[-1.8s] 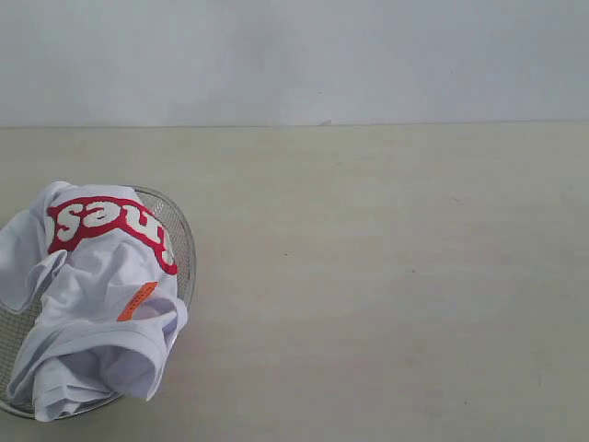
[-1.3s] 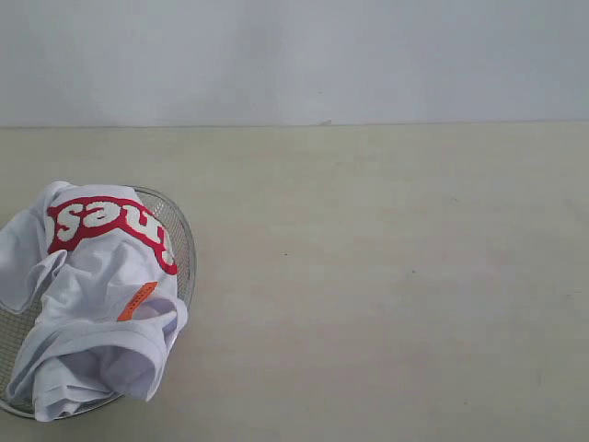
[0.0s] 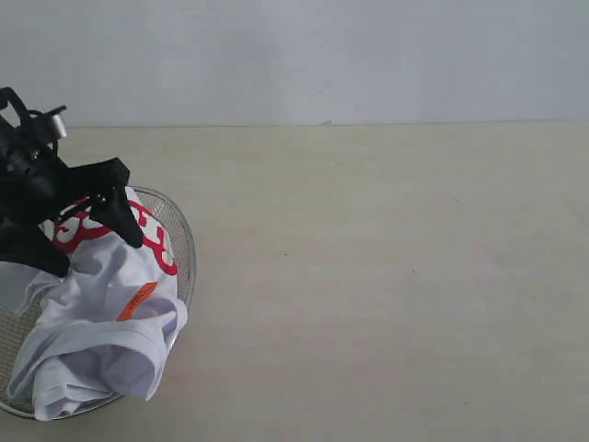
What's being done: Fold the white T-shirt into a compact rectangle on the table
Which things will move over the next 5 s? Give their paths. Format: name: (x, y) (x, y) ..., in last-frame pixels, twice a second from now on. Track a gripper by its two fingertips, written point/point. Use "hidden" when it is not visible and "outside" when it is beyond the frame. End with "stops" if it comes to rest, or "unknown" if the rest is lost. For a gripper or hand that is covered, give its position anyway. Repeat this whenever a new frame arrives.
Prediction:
white T-shirt with red lettering: (96, 295) (96, 301) (106, 306) (118, 310) (120, 210) (262, 152) (309, 244) (324, 280) (340, 297) stops
wire mesh basket: (90, 302) (90, 302) (100, 305) (112, 308) (112, 296) stops
robot's left gripper: (71, 268)/(139, 241) (85, 295)/(151, 269) (104, 321)/(154, 296) (128, 318)/(153, 306) (102, 195)/(127, 187) (210, 74)/(227, 51) (298, 214)/(318, 203) (309, 247)/(340, 231) (312, 241)/(355, 213) (296, 129)/(297, 126) (199, 75)/(201, 74)

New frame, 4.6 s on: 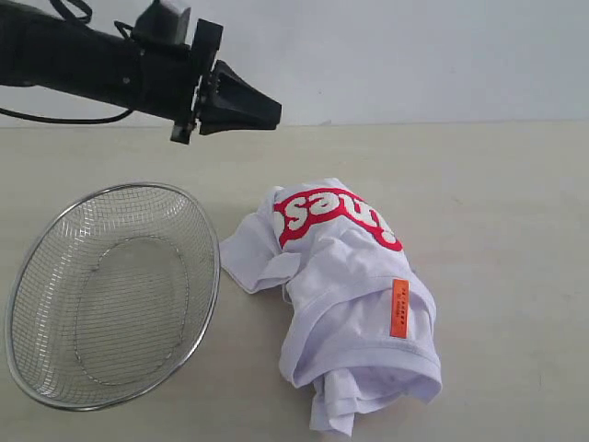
white T-shirt with red lettering: (343, 299) (343, 299) (343, 299) (343, 299) (343, 299) (343, 299) (343, 299) (343, 299) (385, 270) (479, 203) (437, 184)
wire mesh basket: (112, 296) (112, 296) (112, 296) (112, 280) (112, 239) (112, 199) (112, 190) stops
robot's left gripper: (284, 118)/(286, 116) (163, 73)/(166, 73) (131, 198)/(134, 198) (149, 241)/(153, 242) (135, 202)/(138, 202) (113, 163)/(116, 164) (121, 86)/(123, 87) (171, 153)/(174, 154) (117, 169)/(121, 170) (106, 167)/(110, 168) (206, 231)/(209, 232)
robot's right gripper: outside (570, 103)/(570, 103) (540, 66)/(540, 66) (399, 170)/(399, 170) (400, 189)/(400, 189) (374, 246)/(374, 246) (375, 294)/(405, 267) (388, 317)/(428, 286) (395, 229)/(395, 229) outside outside

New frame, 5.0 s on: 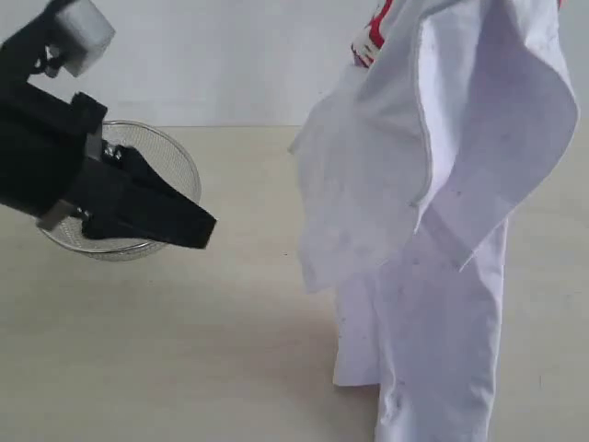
white T-shirt with red lettering: (437, 184) (446, 161) (458, 165) (444, 137) (433, 157) (417, 266) (341, 350) (347, 338) (354, 327) stops
robot's left gripper: (206, 231)/(209, 232) (353, 316)/(356, 318) (393, 214)/(396, 216) (356, 115)/(359, 116) (307, 22)/(311, 23) (138, 11)/(143, 13) (86, 72)/(90, 74) (112, 141)/(116, 143) (165, 223)/(169, 224) (194, 243)/(197, 245) (241, 368)/(244, 370)
robot's right gripper: outside outside outside outside outside (399, 96)/(399, 95) (238, 326)/(285, 281) (286, 311)/(361, 247) (349, 207)/(354, 202) (355, 170)/(356, 169) (389, 215)/(389, 215)

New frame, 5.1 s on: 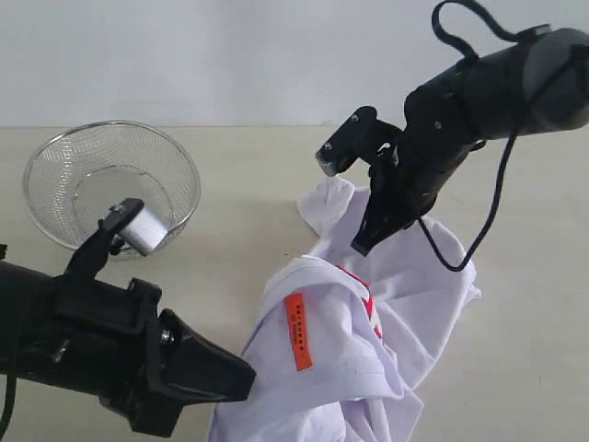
white T-shirt with red lettering: (354, 327) (360, 327) (366, 327) (361, 326) (350, 324) (339, 324) (331, 334) (329, 336) (329, 336) (330, 339) (331, 342)
wire mesh basket: (111, 190) (111, 190) (111, 190) (111, 187) (111, 182) stops
robot's left gripper: (250, 382)/(253, 384) (263, 430)/(265, 432) (297, 434)/(300, 435) (268, 327)/(270, 328) (254, 217)/(256, 218) (273, 188)/(275, 189) (223, 69)/(226, 70) (116, 217)/(119, 217) (112, 284)/(115, 284) (101, 265)/(105, 265) (123, 259)/(126, 259)
robot's right gripper: (384, 222)/(384, 222) (382, 238)/(382, 238) (399, 251)/(399, 251) (435, 291)/(435, 291) (439, 380)/(439, 380) outside (310, 305)/(310, 305) (398, 211)/(398, 211) (312, 176)/(354, 171) (229, 202)/(274, 192) (235, 242)/(278, 230)

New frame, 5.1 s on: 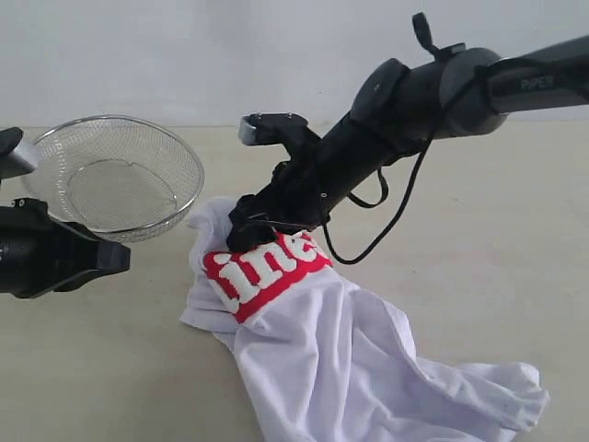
white T-shirt with red lettering: (331, 343) (322, 308) (339, 245) (356, 213) (369, 241) (371, 247) (371, 247) (369, 241) (366, 235) (415, 230) (416, 241)
robot's left gripper: (124, 258)/(128, 258) (125, 256)/(128, 256) (125, 256)/(128, 256) (131, 249)/(134, 249) (147, 265)/(149, 265) (234, 210)/(236, 210) (265, 228)/(268, 229) (267, 228)/(270, 229) (267, 228)/(270, 228) (269, 229)/(271, 229) (271, 232)/(274, 232)
robot's right gripper: (230, 246)/(272, 234) (237, 164)/(239, 163) outside outside (348, 30)/(415, 9) (523, 129)/(523, 129) (448, 299)/(487, 292) (455, 333)/(476, 329) (426, 264)/(426, 264) (573, 230)/(573, 230) (568, 291)/(568, 291)

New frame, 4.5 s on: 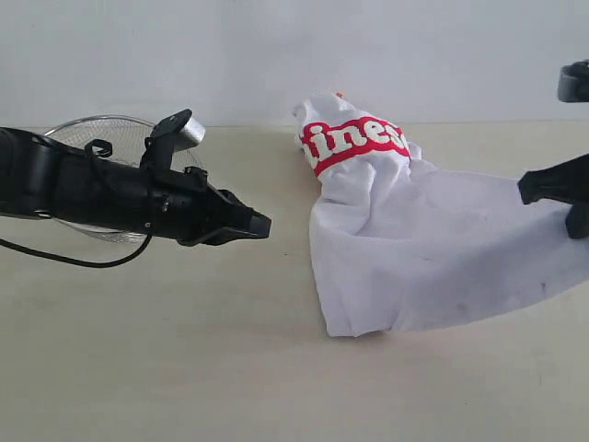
white T-shirt with red lettering: (415, 230) (416, 241) (416, 247) (416, 247) (418, 247) (422, 247) (427, 247) (432, 246) (437, 244) (438, 249) (438, 255)
robot's left gripper: (269, 229)/(271, 229) (271, 232)/(274, 232) (289, 246)/(298, 244) (286, 292)/(320, 275) (321, 308)/(360, 299) (375, 310)/(394, 303) (401, 295)/(403, 295) (372, 236)/(375, 236) (323, 242)/(326, 242) (320, 243)/(323, 244) (311, 287)/(338, 289)
robot's right gripper: (573, 230)/(573, 230) (568, 291)/(568, 291) (558, 275)/(558, 275) (555, 267)/(555, 267) (553, 266)/(553, 266) (551, 266)/(551, 266) (552, 257)/(552, 257) (557, 236)/(557, 236) outside outside (561, 261)/(562, 262)

